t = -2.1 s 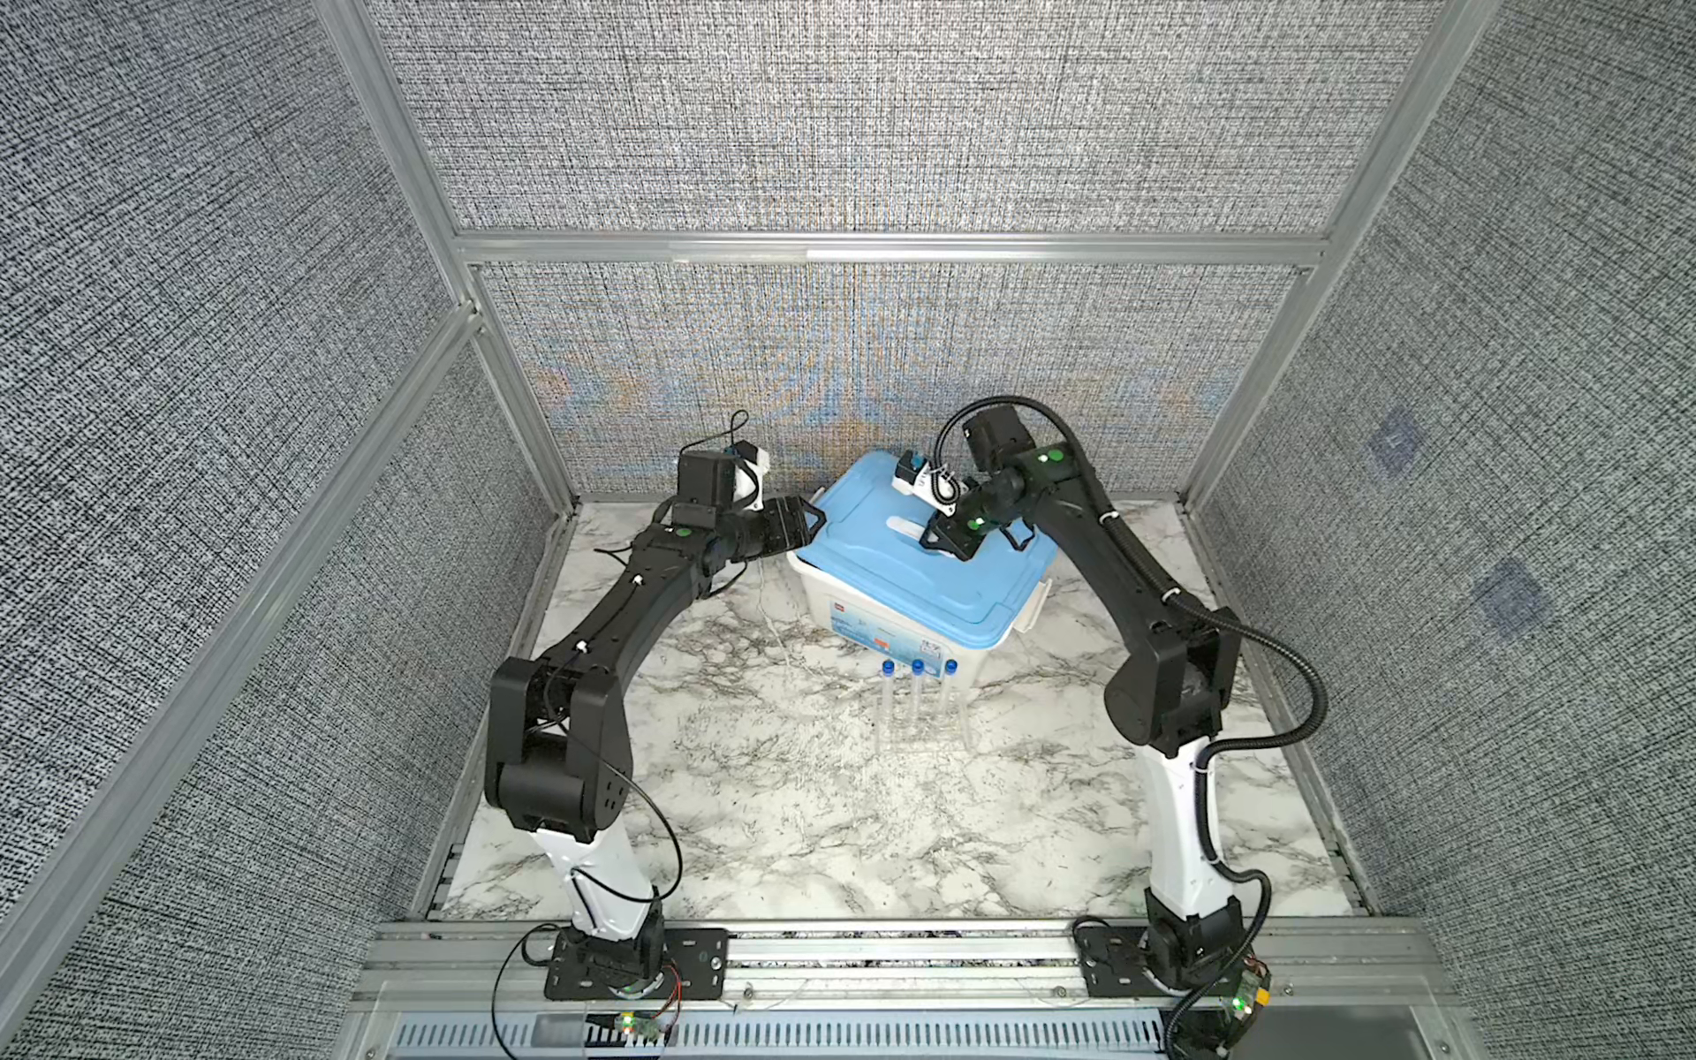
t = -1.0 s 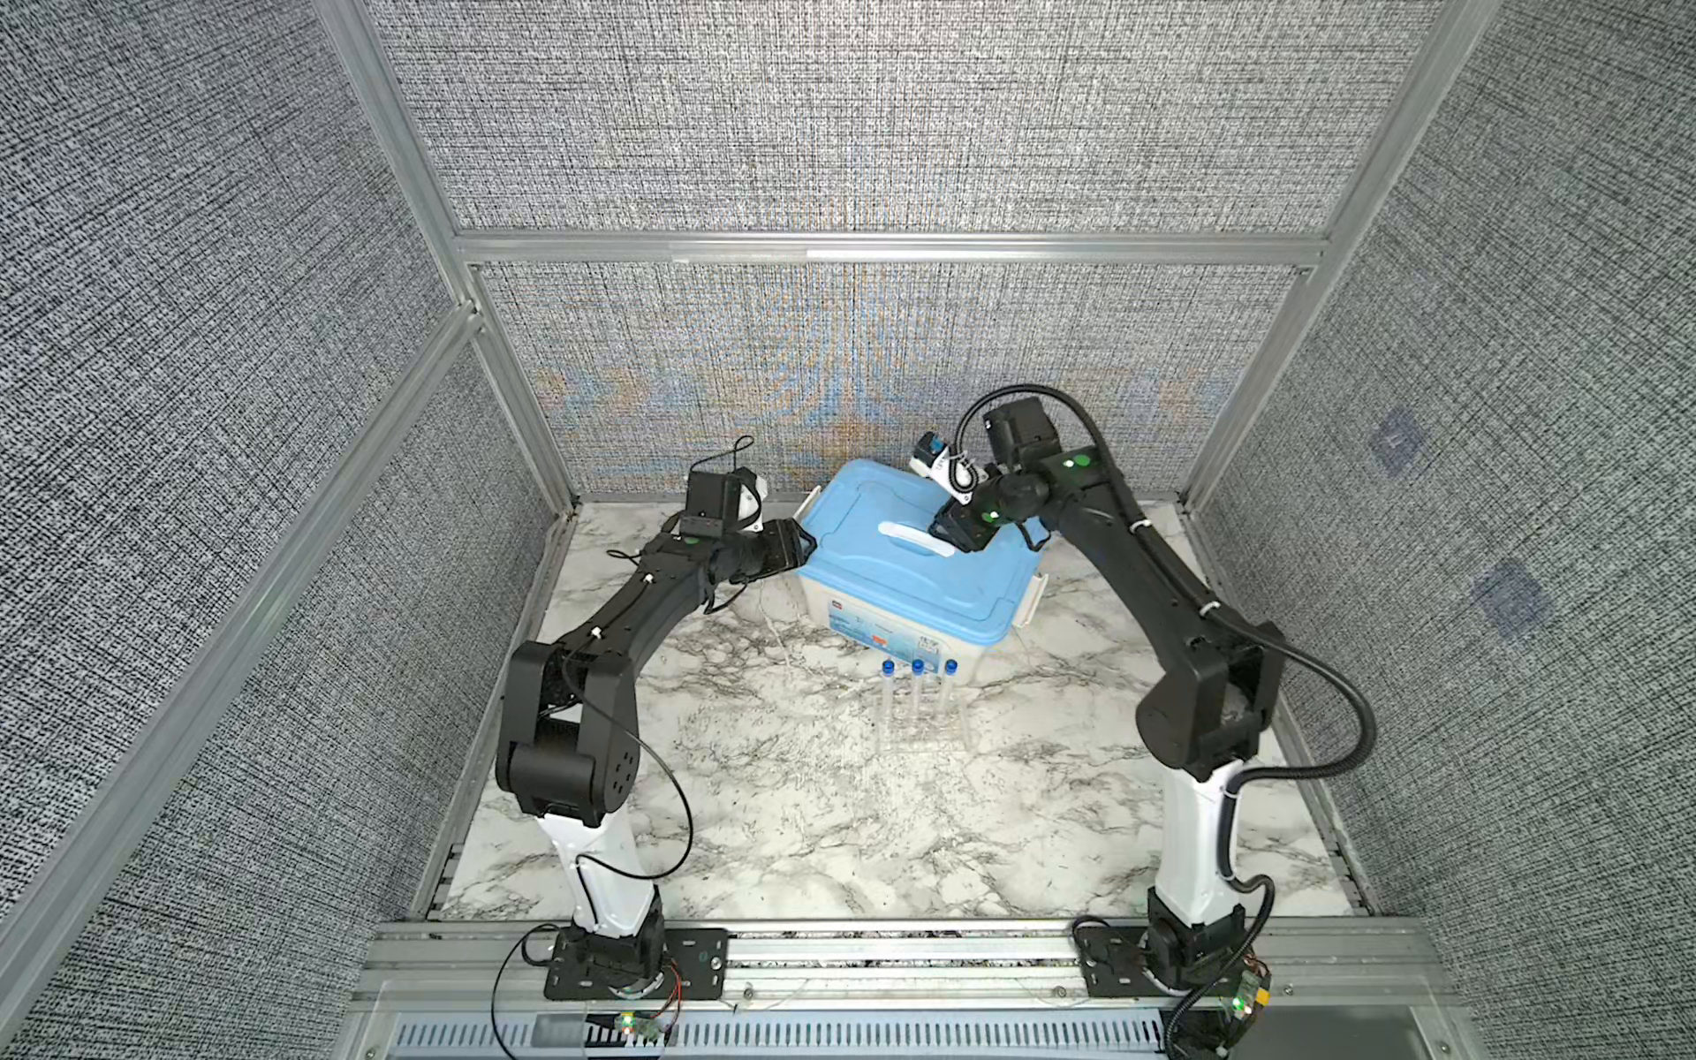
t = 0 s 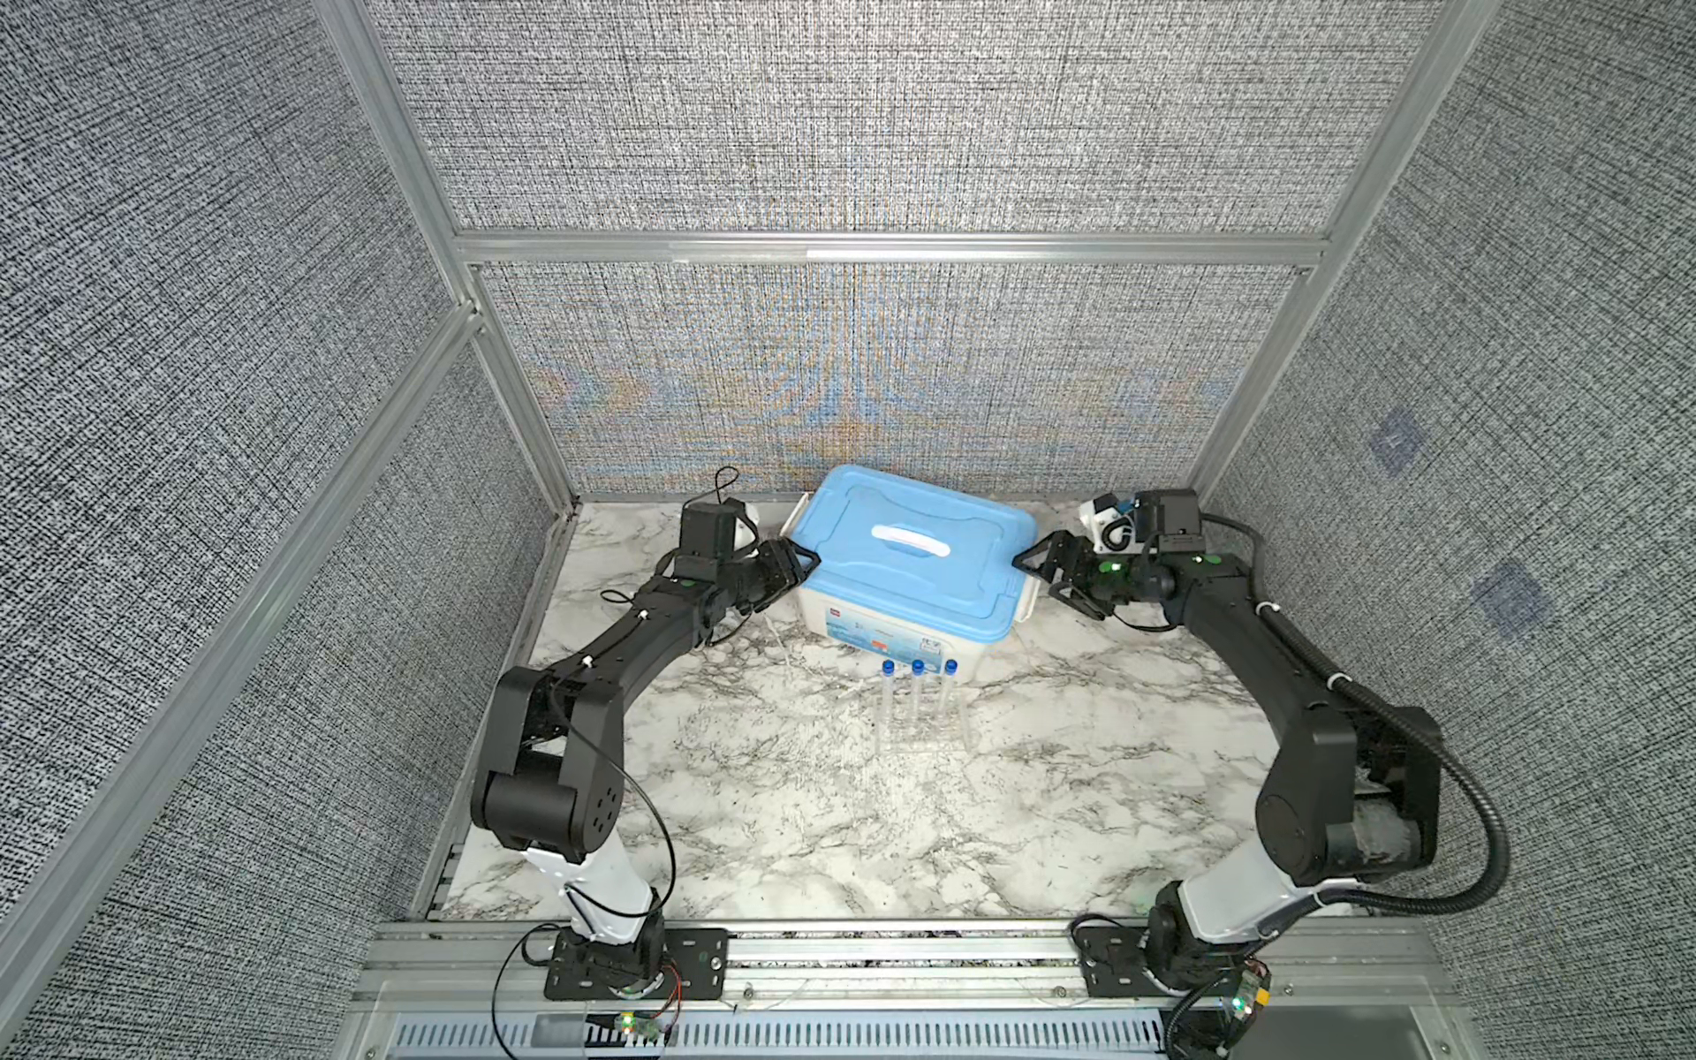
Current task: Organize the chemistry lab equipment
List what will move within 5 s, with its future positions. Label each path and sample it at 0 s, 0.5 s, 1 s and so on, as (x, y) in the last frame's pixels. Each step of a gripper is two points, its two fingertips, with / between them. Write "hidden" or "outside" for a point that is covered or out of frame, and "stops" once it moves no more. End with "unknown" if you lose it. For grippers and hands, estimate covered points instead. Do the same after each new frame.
blue lid with white handle: (912, 551) (925, 556) (920, 554) (898, 548) (880, 543) (868, 543) stops
white plastic storage box: (909, 586) (922, 591) (917, 588) (897, 583) (880, 580) (868, 580) stops
robot's left gripper: (793, 578)/(819, 559) (811, 591)/(835, 572) (812, 602)/(833, 581) (810, 601)/(832, 579) (747, 603)/(779, 568) (756, 576)/(774, 542) (749, 565)/(764, 533) (736, 550)/(744, 520) (738, 539)/(752, 513) (753, 531)/(772, 511) (756, 545)/(776, 533)
robot's right gripper: (1015, 562)/(1048, 588) (1006, 568)/(1032, 595) (1009, 552)/(1035, 572) (1001, 556)/(1027, 564) (976, 547)/(1001, 548) (961, 539)/(984, 535) stops

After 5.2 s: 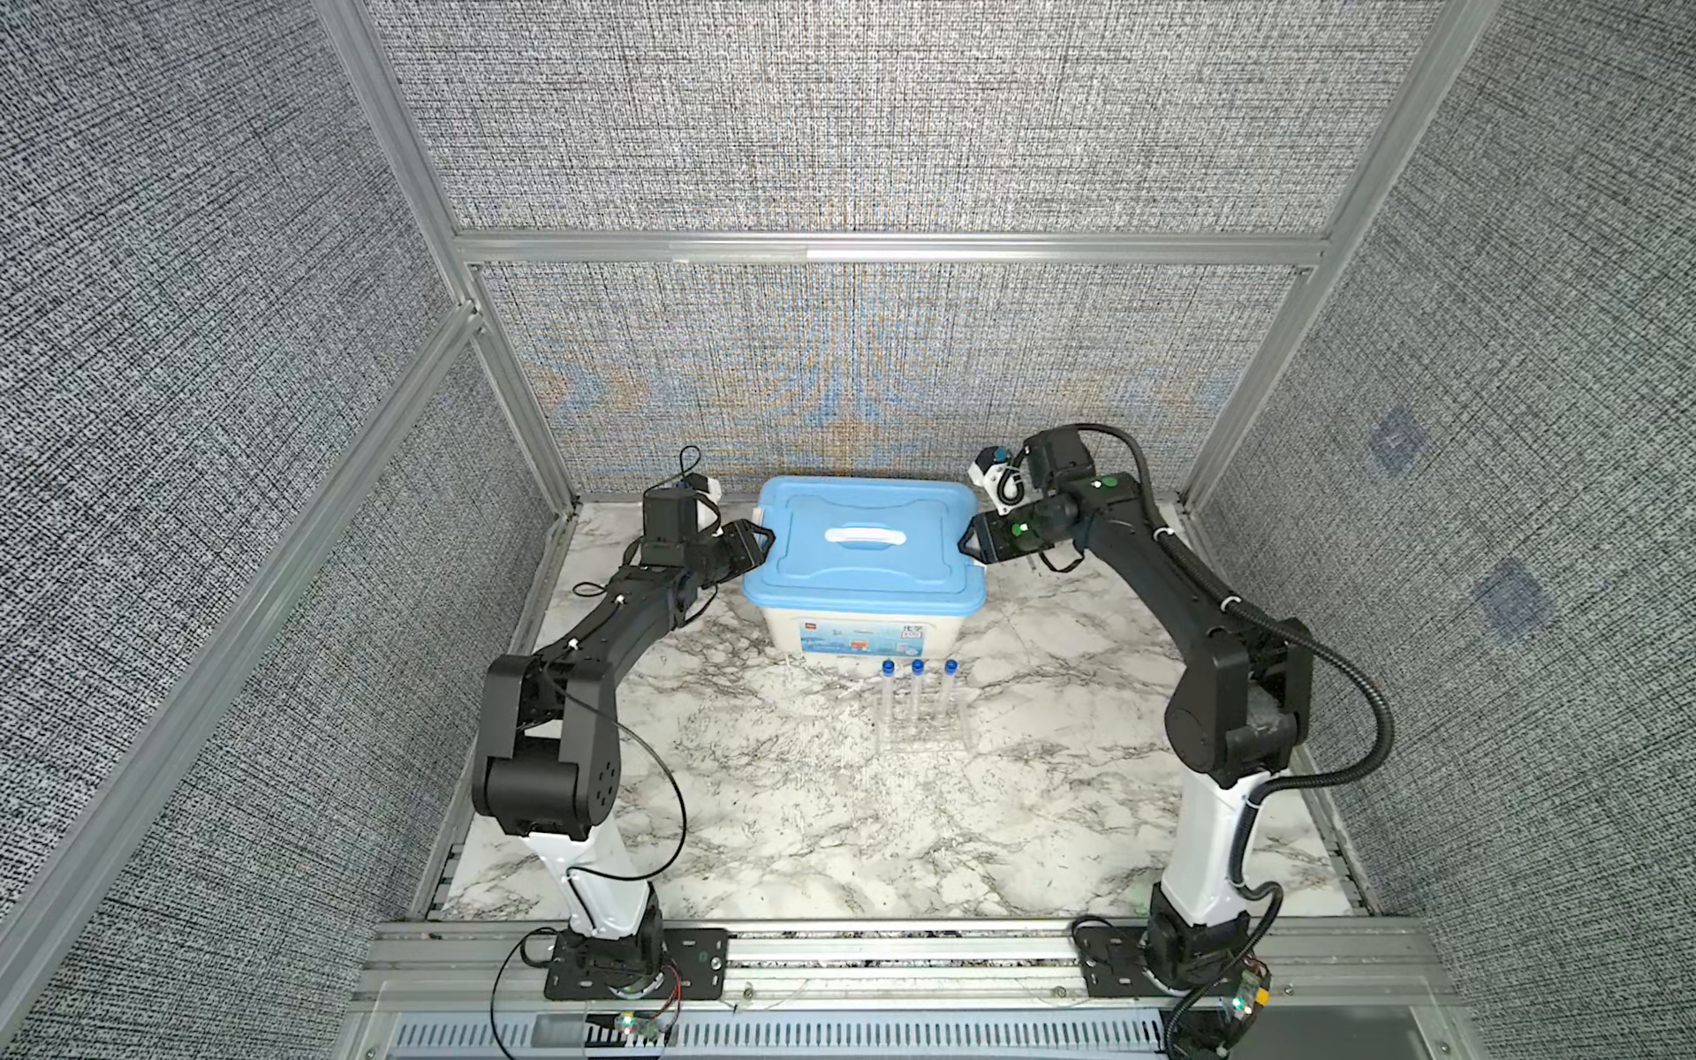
robot's left gripper: (755, 545)/(775, 535) (750, 546)/(772, 541) (752, 541)/(775, 539) (751, 541)/(784, 538) (747, 550)/(792, 545) (729, 536)/(783, 527) (654, 551)/(725, 531) (609, 651)/(684, 634) (626, 649)/(695, 647) (608, 644)/(676, 634) (610, 644)/(677, 634)
robot's right gripper: (960, 547)/(982, 541) (958, 547)/(980, 541) (954, 544)/(977, 539) (953, 540)/(976, 535) (949, 540)/(977, 534) (951, 537)/(989, 531) (998, 528)/(1062, 523) (1074, 629)/(1146, 629) (1063, 661)/(1128, 656) (1058, 641)/(1122, 637) (1062, 641)/(1127, 638)

